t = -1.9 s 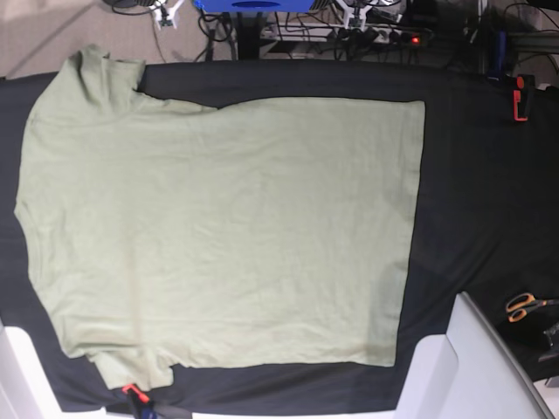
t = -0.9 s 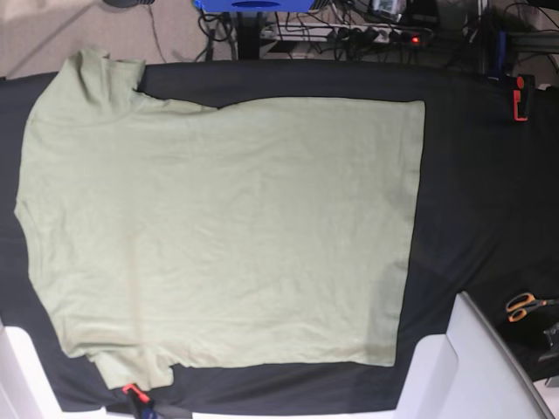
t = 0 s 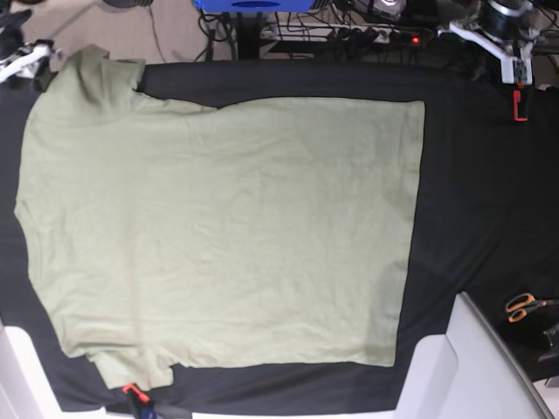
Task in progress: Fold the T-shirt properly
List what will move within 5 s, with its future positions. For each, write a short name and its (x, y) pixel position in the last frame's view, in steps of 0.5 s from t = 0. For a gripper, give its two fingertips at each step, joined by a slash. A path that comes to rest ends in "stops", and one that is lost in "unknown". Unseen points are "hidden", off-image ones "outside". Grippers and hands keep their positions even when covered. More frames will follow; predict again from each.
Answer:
light green T-shirt: (213, 226) (213, 226) (213, 226) (213, 226) (213, 226) (213, 226) (213, 226) (212, 227) (209, 232) (206, 249) (207, 262)
robot's left gripper: (489, 79)/(468, 78) (505, 94)/(493, 93) (502, 87)/(490, 87) (476, 92)/(464, 93) (457, 85)/(432, 94) (426, 106)/(401, 115) (408, 119)/(397, 123) (400, 125)/(399, 125) (401, 160)/(400, 160) (399, 195)/(398, 196) (390, 214)/(389, 214)
robot's right gripper: (41, 93)/(20, 89) (40, 118)/(17, 104) (52, 109)/(37, 93) (71, 96)/(68, 93) (70, 93)/(69, 93) (69, 93)/(69, 93) (68, 93)/(67, 92) (68, 95)/(67, 95) (49, 138)/(48, 138) (47, 168)/(46, 167) (49, 210)/(48, 210)

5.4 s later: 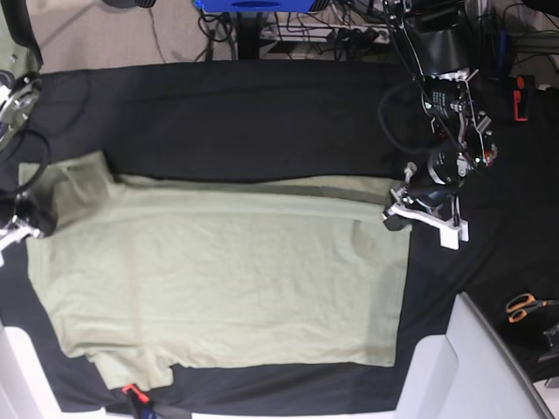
robot's left gripper: (390, 227)/(389, 228) (395, 237)/(394, 237) (395, 249)/(395, 250) (396, 245)/(395, 246) (400, 252)/(399, 252) (404, 255)/(403, 255) (455, 258)/(415, 279) (469, 204)/(425, 217) (456, 193)/(414, 207) (443, 184)/(403, 202) (434, 193)/(401, 219)
robot's right gripper: (47, 235)/(47, 234) (56, 246)/(55, 246) (60, 258)/(59, 258) (60, 270)/(60, 270) (81, 280)/(81, 280) (80, 285)/(78, 283) (25, 286)/(11, 266) (37, 222)/(33, 198) (25, 215)/(26, 201) (32, 209)/(32, 208) (34, 209)/(34, 207)

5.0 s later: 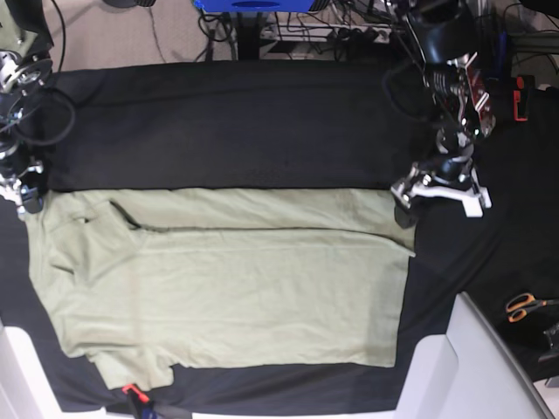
light green T-shirt: (218, 278) (218, 278) (219, 268) (223, 239) (223, 207) (222, 181) stops
robot's left gripper: (434, 193)/(401, 219) (409, 204)/(392, 218) (392, 205)/(391, 205) (410, 161)/(410, 162) (420, 112)/(419, 112) (419, 92)/(419, 93) (424, 101)/(423, 101) (441, 94)/(420, 102) (547, 114)/(515, 138) (549, 105)/(517, 128) (546, 104)/(514, 127)
robot's right gripper: (34, 209)/(34, 207) (35, 208)/(35, 207) (35, 207)/(35, 206) (25, 181)/(24, 180) (25, 133)/(24, 132) (25, 106)/(24, 105) (26, 102)/(25, 101) (34, 106)/(27, 91) outside (59, 249)/(39, 234) (52, 236)/(51, 235)

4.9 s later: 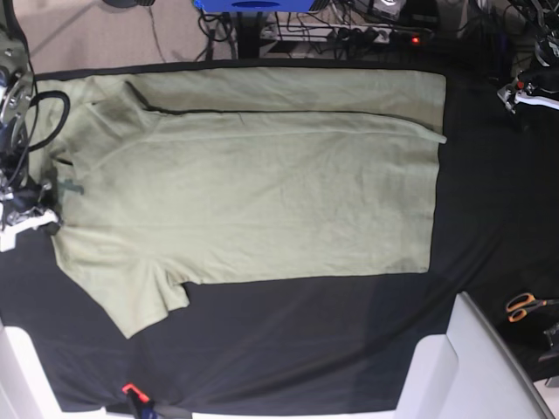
robot's left gripper: (549, 105)/(517, 128) (541, 108)/(508, 132) (542, 108)/(509, 132) (542, 109)/(509, 133) (542, 108)/(509, 131) (539, 114)/(505, 136) (494, 189)/(461, 210) (489, 210)/(456, 231) (471, 218)/(438, 238) (437, 235)/(403, 253) (426, 230)/(418, 235)
robot's right gripper: (52, 236)/(51, 236) (50, 239)/(49, 238) (61, 195)/(60, 195) (73, 243)/(44, 236) (95, 258)/(71, 247) (86, 245)/(85, 245) (88, 246)/(86, 246) (81, 246)/(80, 246) stops

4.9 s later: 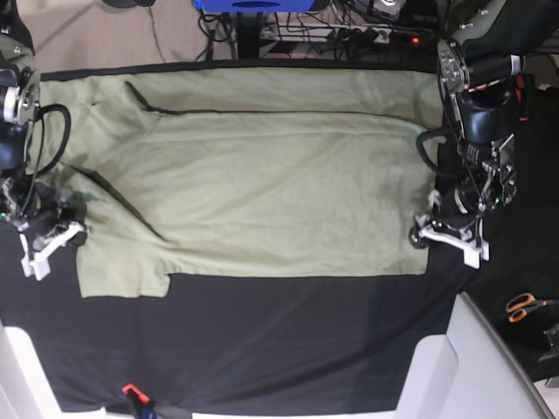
robot's left gripper: (429, 233)/(414, 242) (424, 228)/(423, 228) (433, 202)/(432, 203) (457, 207)/(428, 220) (455, 229)/(424, 249) (438, 231)/(416, 245) (429, 229)/(428, 230) (441, 255)/(440, 255) (429, 277)/(428, 277) (431, 281)/(429, 282) (417, 243)/(416, 244)
robot's right gripper: (81, 246)/(80, 246) (81, 246)/(80, 246) (81, 246)/(80, 245) (81, 246)/(80, 245) (81, 246)/(80, 246) (80, 246)/(79, 245) (81, 246)/(80, 245) (76, 273)/(75, 273) (81, 283)/(80, 283) (88, 296)/(87, 296) (88, 254)/(86, 254)

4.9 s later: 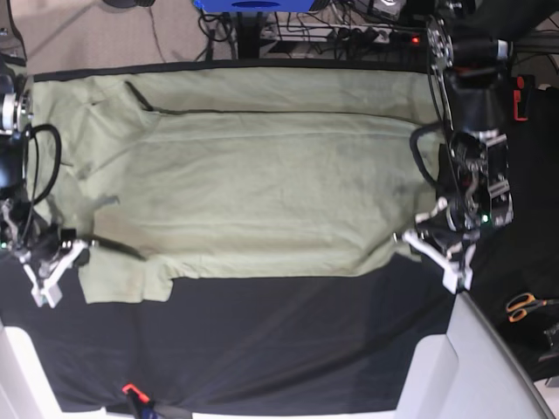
light green T-shirt: (228, 176) (225, 161) (226, 144) (228, 136) stops
robot's left gripper: (417, 254)/(416, 254) (414, 212)/(413, 212) (427, 185)/(425, 185) (426, 162)/(424, 162) (432, 161)/(430, 161) (432, 162)/(430, 162) (435, 149)/(433, 149) (434, 148)/(432, 148) (432, 145)/(431, 144) stops
robot's right gripper: (87, 265)/(85, 265) (64, 239)/(63, 239) (50, 195)/(49, 196) (54, 175)/(52, 175) (59, 160)/(58, 160) (66, 152)/(65, 152) (65, 152)/(64, 153) (67, 142)/(66, 142) (45, 169)/(26, 165) (67, 195)/(66, 195) (36, 188)/(35, 187)

